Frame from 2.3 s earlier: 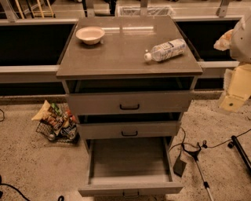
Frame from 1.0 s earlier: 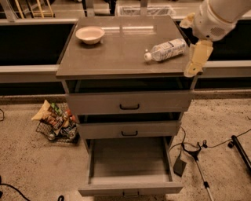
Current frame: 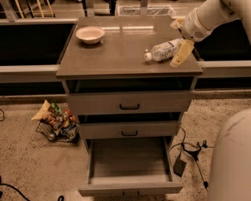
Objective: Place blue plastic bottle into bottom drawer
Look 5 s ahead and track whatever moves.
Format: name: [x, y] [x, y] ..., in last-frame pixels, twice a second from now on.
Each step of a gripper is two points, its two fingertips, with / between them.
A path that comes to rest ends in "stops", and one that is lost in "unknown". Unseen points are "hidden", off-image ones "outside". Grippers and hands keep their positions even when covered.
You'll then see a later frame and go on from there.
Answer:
robot gripper: [174, 65]/[171, 26] [168, 64]/[169, 27] [168, 64]/[169, 26] [167, 65]/[171, 28] [167, 66]/[172, 29] [170, 65]/[174, 28] [170, 64]/[174, 27] [166, 64]/[173, 28] [163, 64]/[172, 28] [162, 64]/[170, 30] [162, 66]/[169, 34]

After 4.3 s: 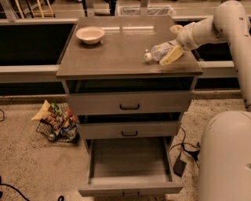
clear plastic bottle with blue label: [166, 50] [166, 50] [165, 50] [163, 50] [159, 48] [158, 43] [158, 40] [158, 43] [157, 47] [165, 42] [166, 45]
robot gripper: [162, 64]/[171, 29] [162, 65]/[170, 33] [161, 63]/[169, 36] [161, 59]/[167, 39] [161, 53]/[165, 38] [160, 46]/[163, 32] [161, 42]/[163, 29] [161, 44]/[163, 31] [162, 48]/[164, 36] [172, 44]/[174, 29] [174, 48]/[176, 32]

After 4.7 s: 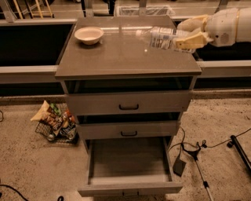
clear plastic bottle with blue label: [167, 40] [165, 47] [164, 54] [164, 69] [166, 97] [168, 116] [162, 127] [151, 146] [142, 157] stops
robot gripper: [175, 43]/[178, 27] [174, 51]/[176, 35] [173, 58]/[174, 43] [173, 74]/[174, 58] [176, 103]/[177, 87] [177, 122]/[178, 107] [171, 133]/[171, 118] [159, 151]/[159, 137] [149, 161]/[149, 148] [148, 161]/[149, 149] [148, 161]/[149, 150]

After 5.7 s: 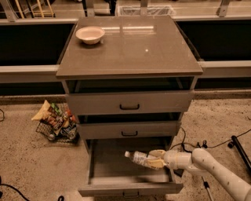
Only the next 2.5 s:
clear plastic bottle with blue label: [143, 160] [142, 158] [143, 157] [142, 156] [145, 162] [147, 168]
robot gripper: [147, 163]/[149, 153] [147, 161]/[148, 152] [147, 159]/[149, 151] [146, 158]/[148, 150] [146, 160]/[152, 148] [145, 163]/[155, 146]

